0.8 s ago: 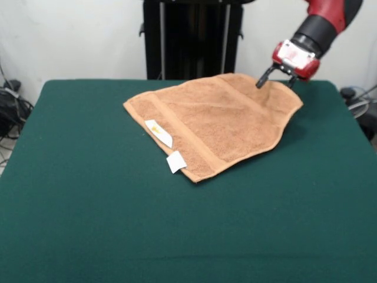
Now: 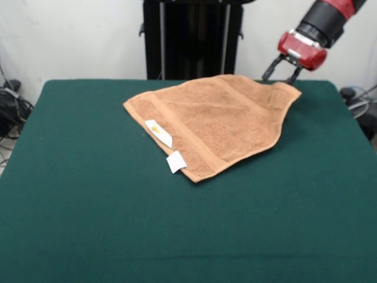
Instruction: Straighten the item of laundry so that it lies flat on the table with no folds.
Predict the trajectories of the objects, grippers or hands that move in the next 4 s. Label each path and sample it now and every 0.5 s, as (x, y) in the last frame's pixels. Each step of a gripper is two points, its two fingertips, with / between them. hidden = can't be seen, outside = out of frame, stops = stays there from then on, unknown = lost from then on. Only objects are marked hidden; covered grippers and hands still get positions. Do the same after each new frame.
gripper: (280, 90)/(267, 81) (282, 92)/(269, 83) (283, 86)/(271, 78) (298, 55)/(288, 47) (316, 7)/outside outside (315, 0)/(293, 2) outside outside

